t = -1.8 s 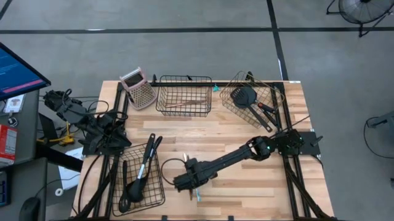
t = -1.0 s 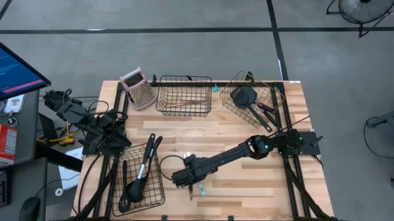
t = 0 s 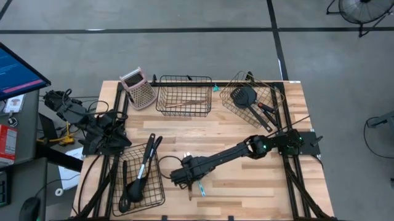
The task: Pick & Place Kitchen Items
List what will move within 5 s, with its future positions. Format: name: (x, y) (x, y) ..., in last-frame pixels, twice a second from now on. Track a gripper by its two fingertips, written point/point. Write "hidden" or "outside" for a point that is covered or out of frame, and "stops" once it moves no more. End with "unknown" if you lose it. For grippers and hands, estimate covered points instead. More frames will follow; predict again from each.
knife with light blue handle: (195, 174) (196, 174) (196, 173) (196, 171) (197, 171) (197, 171) (192, 173) (192, 170) (192, 167) (188, 156) (179, 125)
robot's right gripper: (192, 179)/(199, 174) (196, 176)/(197, 176) (196, 174)/(196, 174) (198, 172)/(198, 172) (201, 188)/(206, 183) (202, 189)/(210, 181) (207, 189)/(209, 187) (207, 185)/(207, 184) (206, 182)/(207, 181) (203, 176)/(204, 175) (193, 138)/(194, 137)

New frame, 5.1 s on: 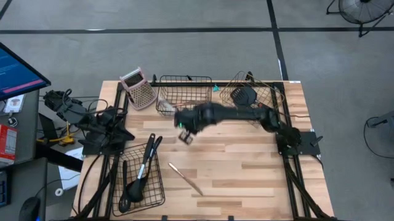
knife with light blue handle: (176, 114) (182, 89) (182, 90) (186, 101) (188, 104) stops
copper table knife: (186, 179) (186, 179) (186, 179) (186, 179) (186, 179) (186, 179) (186, 179) (189, 176) (198, 180) (207, 183) (208, 183)
robot's left gripper: (134, 139)/(134, 139) (138, 129)/(138, 129) (138, 126)/(138, 127) (139, 127)/(139, 127) (140, 125)/(139, 126) (140, 124)/(139, 129) (139, 128)/(138, 133) stops
robot's right gripper: (191, 128)/(192, 127) (198, 98)/(199, 97) (197, 101)/(198, 100) (196, 102)/(198, 100) (197, 116)/(203, 109) (180, 170)/(183, 162) (171, 172)/(174, 164) (178, 172)/(179, 170) (190, 172)/(190, 172) (194, 174)/(194, 174) (188, 169)/(188, 168)

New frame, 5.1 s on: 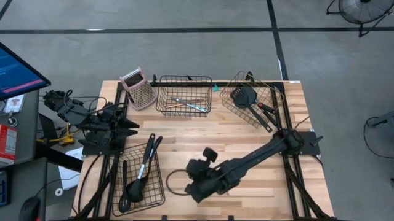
copper table knife: (208, 183) (208, 183) (208, 183) (208, 183) (208, 183) (208, 183) (208, 183) (209, 181) (209, 171) (207, 161) (206, 159)
robot's left gripper: (140, 127)/(138, 132) (140, 127)/(134, 135) (179, 154)/(175, 163) (200, 167)/(195, 176) (204, 170)/(200, 181) (202, 174)/(197, 185) (203, 175)/(198, 186) (202, 174)/(200, 179) (202, 172)/(202, 172) (203, 158)/(203, 158) (204, 158)/(204, 158)
robot's right gripper: (188, 168)/(189, 166) (203, 163)/(208, 153) (228, 158)/(233, 147) (237, 161)/(242, 151) (240, 165)/(244, 155) (240, 164)/(245, 154) (240, 164)/(245, 154) (240, 164)/(245, 154) (241, 165)/(245, 155) (242, 170)/(247, 164) (228, 173)/(233, 164)

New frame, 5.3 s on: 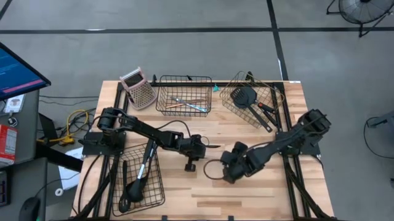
copper table knife: (206, 159) (206, 159) (207, 159) (210, 158) (202, 140) (192, 114) (186, 95) (187, 100) (187, 103) stops
robot's left gripper: (204, 158)/(204, 158) (204, 158)/(204, 158) (204, 156)/(204, 156) (208, 147)/(207, 149) (191, 124)/(191, 128) (152, 106)/(152, 107) (148, 106)/(148, 106) stops
robot's right gripper: (224, 168)/(228, 158) (222, 161)/(225, 153) (225, 157)/(225, 157) (225, 162)/(225, 162) (219, 159)/(219, 159) (202, 116)/(202, 116) (200, 100)/(200, 100) (198, 103)/(198, 103) (196, 103)/(197, 102) (193, 88)/(196, 82) (249, 92)/(249, 85)

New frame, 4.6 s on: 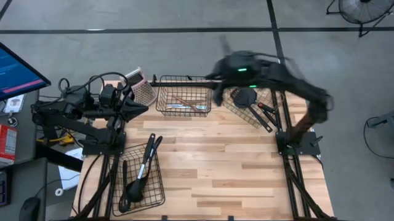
robot's left gripper: (148, 108)/(148, 109) (148, 108)/(147, 108) (148, 107)/(148, 107) (141, 109)/(141, 109) (148, 118)/(148, 118) (155, 127)/(155, 127) stops
robot's right gripper: (200, 85)/(202, 79) (257, 98)/(257, 91) (270, 111)/(268, 105) (290, 105)/(288, 99) (272, 113)/(271, 108) (257, 123)/(256, 118) stops

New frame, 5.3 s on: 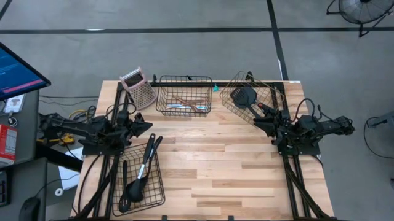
robot's right gripper: (254, 123)/(254, 119) (254, 122)/(254, 118) (256, 120)/(255, 116) (257, 120)/(257, 116) (253, 118)/(254, 115) (250, 119)/(251, 115) (249, 121)/(250, 117) (250, 135)/(249, 130) (252, 143)/(250, 138) (251, 147)/(249, 142) (251, 147)/(249, 142)

